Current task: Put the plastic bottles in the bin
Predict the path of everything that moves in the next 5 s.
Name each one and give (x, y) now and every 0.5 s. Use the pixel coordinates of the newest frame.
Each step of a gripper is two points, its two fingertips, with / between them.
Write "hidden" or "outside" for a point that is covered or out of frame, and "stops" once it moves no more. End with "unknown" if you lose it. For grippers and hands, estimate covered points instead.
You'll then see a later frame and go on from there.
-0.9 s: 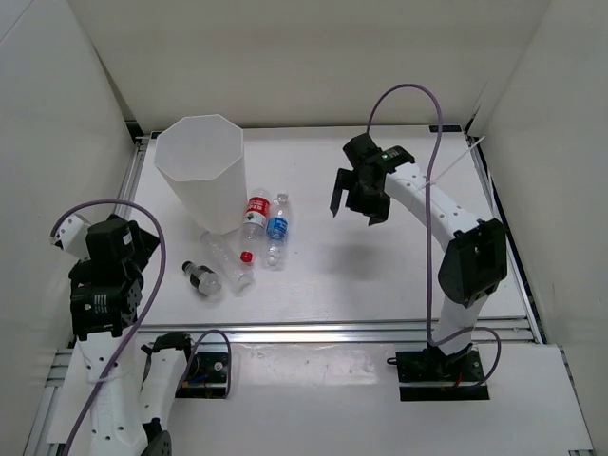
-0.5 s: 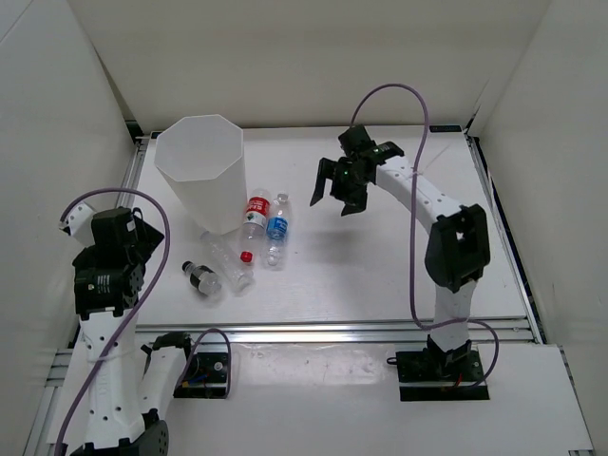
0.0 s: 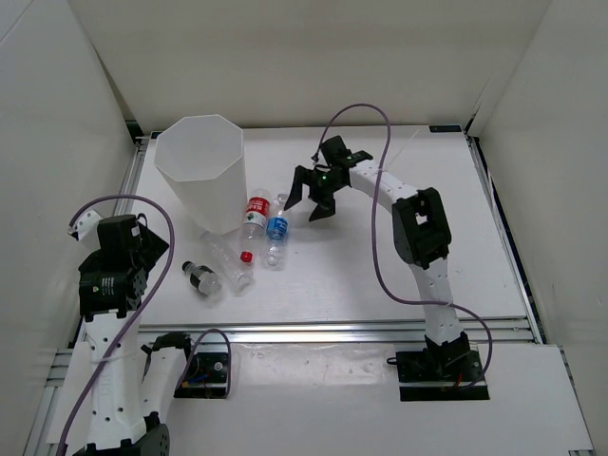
blue-label plastic bottle: (276, 231) (276, 231) (277, 232) (278, 235) (280, 182) (246, 113) (213, 140) (207, 193) hidden hidden hidden
small black-label bottle: (202, 278) (202, 278) (202, 278) (202, 278) (202, 278) (202, 278) (202, 278) (202, 278) (202, 278) (197, 278) (162, 195)
robot's left gripper: (126, 273)/(152, 244) (130, 271)/(157, 243) (131, 275)/(158, 247) (138, 273)/(167, 248) (136, 273)/(165, 247) (138, 263)/(170, 239) (146, 258)/(178, 237) (174, 298)/(192, 268) (185, 289)/(200, 260) (197, 301)/(209, 278) (149, 203)/(159, 176)
robot's right gripper: (285, 209)/(308, 220) (270, 219)/(291, 229) (272, 220)/(289, 228) (274, 223)/(286, 228) (279, 183)/(287, 186) (248, 82)/(256, 83) (225, 105)/(243, 107) (279, 87)/(297, 90) (287, 125)/(304, 127) (303, 123)/(320, 126) (304, 132)/(321, 137)

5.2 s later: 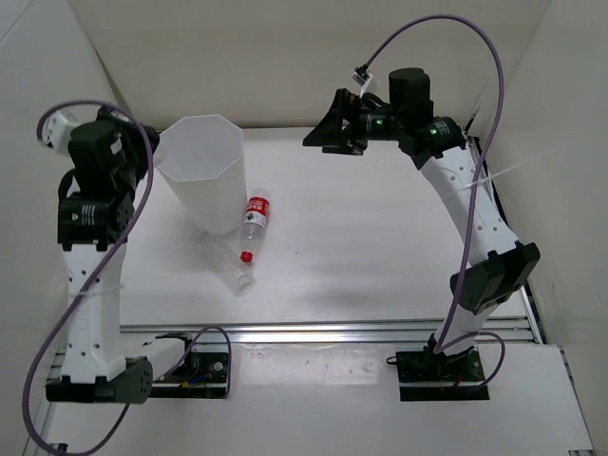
small black-label bottle: (143, 150) (196, 164) hidden hidden hidden hidden hidden hidden hidden hidden hidden
red-label plastic bottle: (255, 223) (255, 223) (255, 223) (255, 223) (266, 226) (285, 202) (252, 84) (217, 161) (200, 171) stops
clear unlabelled bottle: (227, 261) (227, 261) (227, 261) (227, 261) (210, 270) (193, 273) (193, 272) (199, 271) (200, 269) (203, 268) (192, 236)
robot's left gripper: (140, 155)/(153, 128) (182, 156)/(207, 133) (127, 198)/(156, 173) (143, 249)/(170, 222) (159, 274)/(185, 247) (169, 294)/(191, 266) (153, 288)/(174, 259) (153, 280)/(178, 255) (181, 285)/(208, 268) (192, 285)/(213, 275) (186, 265)/(201, 251)
robot's right gripper: (303, 142)/(321, 148) (306, 149)/(325, 161) (276, 199)/(296, 216) (252, 211)/(269, 226) (248, 222)/(257, 232) (283, 207)/(292, 218) (245, 73)/(257, 72) (227, 130)/(254, 127) (288, 109)/(322, 105) (310, 151)/(345, 145) (335, 178)/(369, 176)

